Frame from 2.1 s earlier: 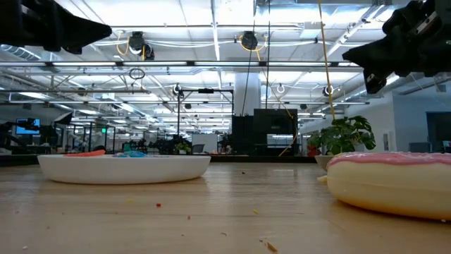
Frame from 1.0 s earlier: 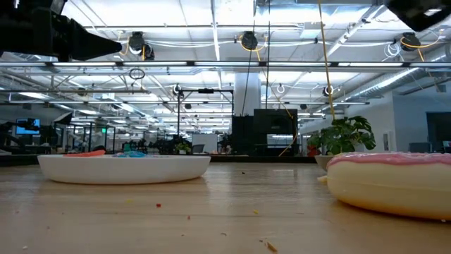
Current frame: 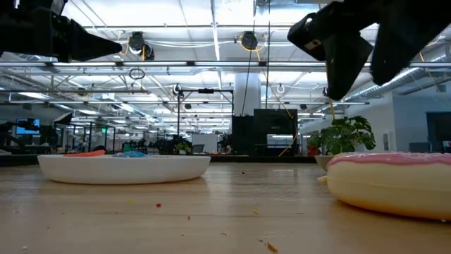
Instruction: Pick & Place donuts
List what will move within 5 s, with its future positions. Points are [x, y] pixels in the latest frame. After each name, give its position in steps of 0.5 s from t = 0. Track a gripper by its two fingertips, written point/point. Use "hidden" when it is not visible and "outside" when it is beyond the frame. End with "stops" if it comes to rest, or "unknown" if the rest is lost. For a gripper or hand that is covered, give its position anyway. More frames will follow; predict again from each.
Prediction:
pink frosted donut: [407, 185] [407, 185] [403, 184] [375, 146] [350, 89] [366, 82] [374, 138] [369, 148] [376, 151] [381, 157] [381, 160]
robot's right gripper: [365, 76]/[333, 87] [374, 136]/[318, 136] [379, 187]/[322, 178] [333, 175]/[325, 174] [310, 44]/[308, 45] [351, 69]/[350, 70] [363, 142]/[362, 143] [356, 153]/[356, 154] [364, 157]/[363, 157] [372, 170]/[370, 170] [370, 161]/[360, 162]

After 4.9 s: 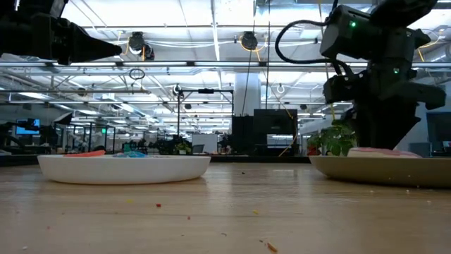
pink frosted donut: [385, 159] [368, 161] stops
robot's right gripper: [372, 165]/[363, 166] [361, 138]/[351, 142] [387, 43]/[366, 55] outside outside outside outside outside outside outside [439, 30]/[435, 32]

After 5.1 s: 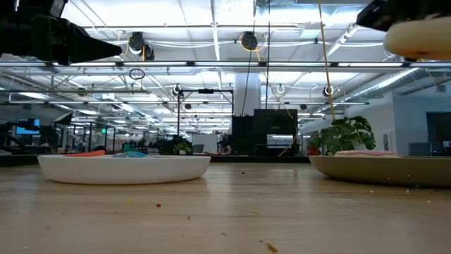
pink frosted donut: [368, 161] [368, 161] [368, 161] [372, 161] [377, 161] [384, 161] [388, 161] stops
chocolate frosted donut: [431, 37] [433, 95] [434, 153] [440, 154] [440, 151] [444, 150] [448, 150] stops
olive green plate: [401, 171] [401, 171] [401, 171] [405, 171] [409, 171] [414, 171] stops
robot's right gripper: [427, 48]/[424, 50] [437, 125]/[433, 125] [437, 165]/[434, 165] [450, 171]/[441, 170] outside/[432, 162] outside/[444, 155] outside [444, 102]/[420, 110] [390, 46]/[387, 49] [450, 58]/[448, 59] outside

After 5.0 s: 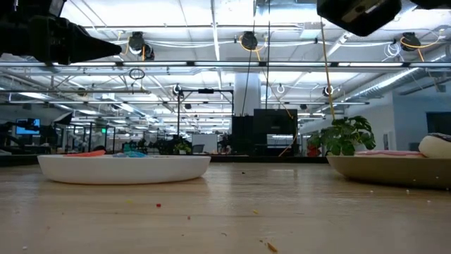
blue frosted donut: hidden hidden hidden hidden hidden [372, 74] [405, 129] [422, 152] stops
olive green plate: [417, 171] [417, 171] [417, 171] [417, 171] [417, 171] [418, 171] [423, 171] [427, 171] stops
robot's right gripper: outside outside/[439, 119] outside outside outside [365, 85]/[362, 86] [400, 149]/[398, 149] [417, 162]/[404, 160] [431, 146]/[399, 143] [394, 83]/[372, 88] [359, 23]/[358, 24]

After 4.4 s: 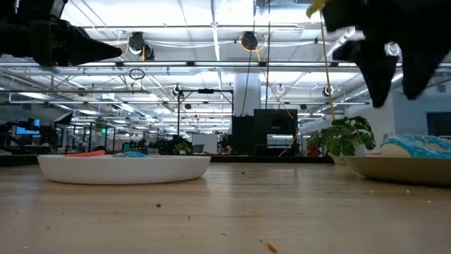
robot's left gripper: [123, 50]/[123, 50] [123, 52]/[123, 52] [135, 23]/[135, 23] [118, 30]/[118, 30] [98, 38]/[98, 38] [99, 55]/[99, 55] [97, 57]/[97, 57] [101, 58]/[98, 56] stops
robot's right gripper: [414, 104]/[386, 108] [356, 23]/[355, 23] [372, 19]/[372, 19] [381, 26]/[381, 26] [378, 37]/[378, 37] [368, 62]/[368, 62] [367, 67]/[367, 67] [366, 64]/[366, 64] stops

